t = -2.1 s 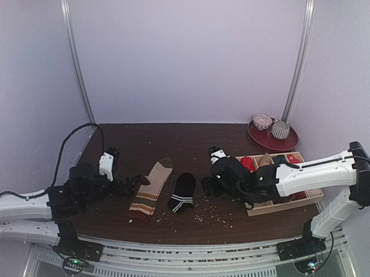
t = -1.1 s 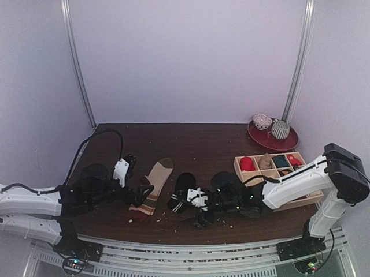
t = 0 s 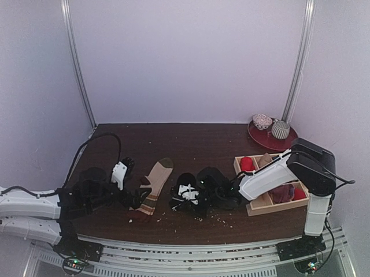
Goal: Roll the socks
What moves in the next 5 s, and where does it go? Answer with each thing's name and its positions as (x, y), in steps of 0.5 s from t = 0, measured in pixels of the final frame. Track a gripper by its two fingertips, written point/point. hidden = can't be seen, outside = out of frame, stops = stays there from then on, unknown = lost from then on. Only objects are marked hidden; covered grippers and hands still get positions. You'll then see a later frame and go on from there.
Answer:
black sock with white stripes: (183, 193) (185, 201) (187, 205) (188, 206) stops
left gripper: (151, 189)/(143, 190) (158, 211)/(152, 209) (170, 220)/(165, 216) (180, 220)/(175, 214) (183, 221)/(179, 213) (185, 219)/(182, 213) (185, 218)/(183, 214) (183, 221)/(182, 217) (184, 223)/(182, 218) (181, 224)/(179, 217) (167, 221)/(166, 217)
right gripper: (186, 212)/(175, 208) (187, 218)/(179, 213) (187, 220)/(181, 215) (188, 221)/(182, 216) (189, 221)/(183, 216) (190, 221)/(185, 216) (193, 221)/(187, 217) (201, 227)/(189, 223) (199, 230)/(190, 225) (196, 225)/(190, 220) (193, 221)/(188, 216)

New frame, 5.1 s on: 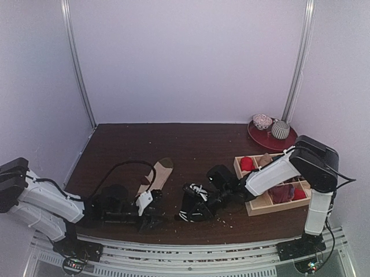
black sock with white stripes: (190, 207) (191, 208) (192, 208) (194, 208) (194, 208) (193, 209) (191, 209) (189, 210) (192, 214) (194, 216) (195, 216)
left gripper: (165, 221)/(164, 217) (181, 224)/(178, 217) (187, 224)/(184, 218) (189, 223)/(186, 219) (189, 224)/(187, 221) (188, 225)/(187, 222) (186, 226)/(184, 222) (170, 225)/(170, 219) (174, 225)/(173, 221) (186, 232)/(184, 225) (191, 233)/(190, 225)
right gripper: (193, 220)/(188, 216) (194, 222)/(188, 218) (198, 220)/(193, 215) (204, 216)/(198, 212) (208, 226)/(199, 220) (206, 234)/(196, 227) (200, 232)/(191, 225) (196, 226)/(190, 221) (197, 227)/(191, 224) (199, 228)/(193, 226) (199, 228)/(194, 226)

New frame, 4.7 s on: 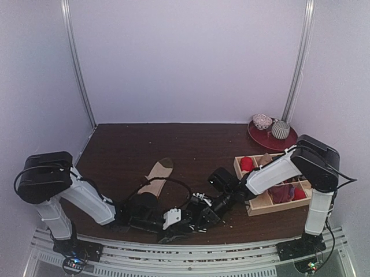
left gripper: (189, 236)/(188, 226) (193, 231)/(191, 225) (192, 230)/(191, 226) (191, 232)/(189, 228) (190, 233)/(188, 229) (190, 234)/(188, 230) (183, 234)/(180, 230) (182, 235)/(180, 229) (191, 236)/(189, 229) stops
right gripper: (199, 228)/(194, 226) (200, 228)/(195, 226) (207, 224)/(202, 222) (213, 233)/(203, 229) (210, 237)/(199, 232) (205, 239)/(195, 232) (201, 235)/(193, 230) (199, 233)/(193, 230) (202, 235)/(195, 232) (208, 232)/(202, 229) (215, 234)/(203, 231)

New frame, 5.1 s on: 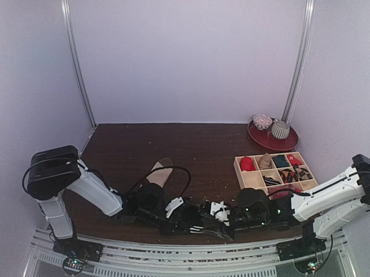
left gripper: (190, 231)/(188, 228) (189, 232)/(187, 229) (180, 229)/(177, 223) (180, 236)/(177, 229) (184, 237)/(184, 229) (188, 233)/(187, 227) (190, 230)/(189, 227) (190, 230)/(189, 227) (190, 230)/(189, 227) (189, 230)/(187, 227) (174, 231)/(170, 227)
right gripper: (216, 235)/(203, 231) (207, 239)/(197, 232) (202, 230)/(195, 226) (199, 233)/(193, 229) (199, 236)/(194, 233) (210, 235)/(200, 232) (215, 236)/(203, 231) (210, 240)/(200, 233) (210, 241)/(202, 234) (207, 240)/(198, 232) (208, 227)/(201, 222)

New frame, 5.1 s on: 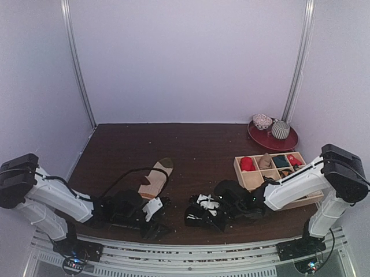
black sock with white stripes: (195, 216) (188, 219) (188, 219) (189, 218) (190, 217) (189, 218) (188, 218) (187, 218) (185, 219) (183, 220) (181, 222)
left gripper: (171, 231)/(167, 227) (181, 229)/(177, 225) (186, 231)/(186, 223) (184, 228)/(184, 222) (186, 225)/(185, 220) (190, 223)/(188, 218) (188, 223)/(186, 218) (188, 223)/(186, 218) (184, 223)/(182, 218) (179, 223)/(177, 217) (173, 223)/(170, 217)
right gripper: (208, 225)/(202, 220) (199, 226)/(193, 221) (197, 225)/(192, 221) (199, 224)/(193, 220) (205, 220)/(197, 216) (216, 222)/(204, 219) (211, 233)/(200, 229) (205, 231)/(194, 225) (199, 230)/(190, 224) (194, 229)/(186, 223) (190, 229)/(183, 224)

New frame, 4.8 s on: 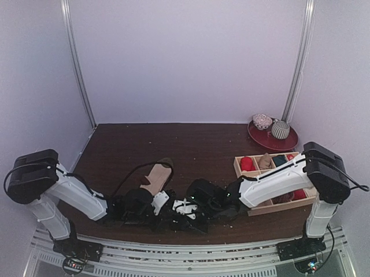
left gripper: (175, 223)/(173, 216) (167, 222)/(164, 218) (168, 235)/(163, 231) (177, 236)/(170, 229) (182, 236)/(177, 226) (177, 235)/(172, 228) (179, 232)/(175, 225) stops
right gripper: (191, 228)/(183, 223) (188, 231)/(182, 226) (187, 232)/(182, 228) (187, 232)/(182, 228) (187, 232)/(182, 228) (187, 232)/(182, 228) (188, 232)/(182, 228) (192, 231)/(185, 227) (213, 228)/(201, 223) (203, 236)/(193, 230) (195, 238)/(185, 231)

